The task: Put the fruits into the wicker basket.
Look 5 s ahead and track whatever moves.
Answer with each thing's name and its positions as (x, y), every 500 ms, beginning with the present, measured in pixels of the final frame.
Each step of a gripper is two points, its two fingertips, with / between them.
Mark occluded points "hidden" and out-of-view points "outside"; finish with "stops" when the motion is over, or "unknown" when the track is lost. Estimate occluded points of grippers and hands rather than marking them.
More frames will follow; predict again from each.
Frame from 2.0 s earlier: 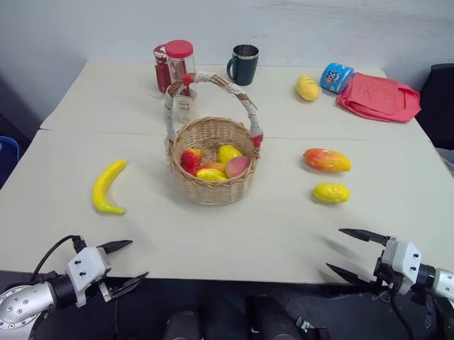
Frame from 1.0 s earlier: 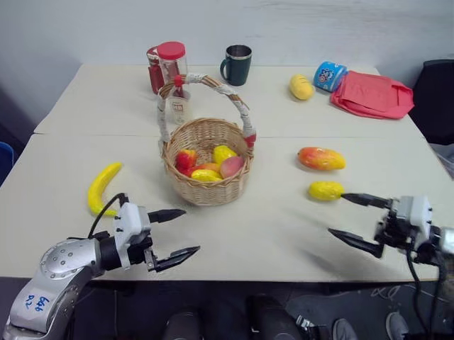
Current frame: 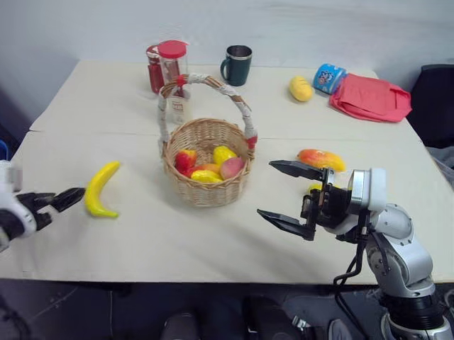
yellow banana: (98, 189) (101, 186) (145, 160) (203, 150) (206, 151) (201, 152) (200, 151) (198, 150) (190, 151) (193, 153) (195, 152)
yellow lemon: (325, 193) (324, 191) (330, 193) (327, 192) (329, 192) (323, 189) (326, 187) (324, 188) (250, 175) (189, 133) (171, 154)
red and yellow mango: (321, 161) (320, 159) (326, 160) (323, 159) (325, 159) (319, 157) (321, 154) (319, 153) (310, 152) (314, 154) (314, 154)
wicker basket: (208, 154) (205, 153) (211, 152) (208, 152) (210, 152) (203, 152) (203, 151) (200, 150) (192, 151) (196, 151) (196, 152)
left gripper: (77, 191)/(85, 189) (101, 185)/(109, 192) (132, 147)/(146, 161) (183, 142)/(196, 157) (159, 178)/(165, 212) (161, 190)/(169, 228) (176, 185)/(185, 224) (183, 186)/(191, 226) (152, 201)/(167, 230) (134, 190)/(155, 217) (149, 185)/(168, 216)
right gripper: (269, 163)/(257, 210) (269, 167)/(256, 211) (275, 164)/(261, 208) (298, 163)/(278, 204) (383, 225)/(357, 252) (384, 196)/(365, 223) (328, 169)/(320, 195) (321, 175)/(316, 195) (252, 162)/(244, 188) (195, 120)/(181, 144) (233, 138)/(213, 172)

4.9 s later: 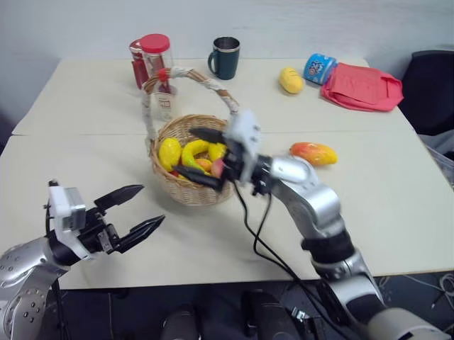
yellow banana: (194, 152) (199, 152) (196, 152) (193, 152) (190, 152) (189, 152) (188, 152) (185, 155) (182, 158) (185, 161) (253, 156)
yellow lemon: (170, 154) (175, 155) (172, 155) (169, 156) (165, 157) (164, 157) (162, 157) (161, 157) (158, 158) (162, 158) (233, 149)
red and yellow mango: (314, 154) (317, 156) (315, 154) (314, 152) (291, 155) (241, 166) (192, 178) (181, 144) (192, 135) (198, 136) (274, 136)
wicker basket: (195, 152) (201, 152) (198, 152) (196, 152) (192, 152) (190, 152) (189, 152) (187, 153) (184, 154) (190, 155) (266, 151)
left gripper: (143, 186)/(165, 216) (170, 182)/(182, 218) (175, 182)/(188, 218) (180, 183)/(195, 217) (175, 185)/(191, 217) (152, 188)/(171, 217) (128, 191)/(152, 217) (134, 191)/(157, 217) (142, 186)/(165, 214) (141, 180)/(165, 209) (162, 175)/(182, 204)
right gripper: (189, 130)/(172, 167) (407, 171)/(375, 190) (367, 157)/(343, 178) (327, 144)/(311, 167) (290, 141)/(279, 168) (239, 149)/(234, 181) (188, 157)/(189, 195) (204, 136)/(195, 170) (242, 140)/(238, 174) (214, 137)/(213, 151) (285, 130)/(284, 136)

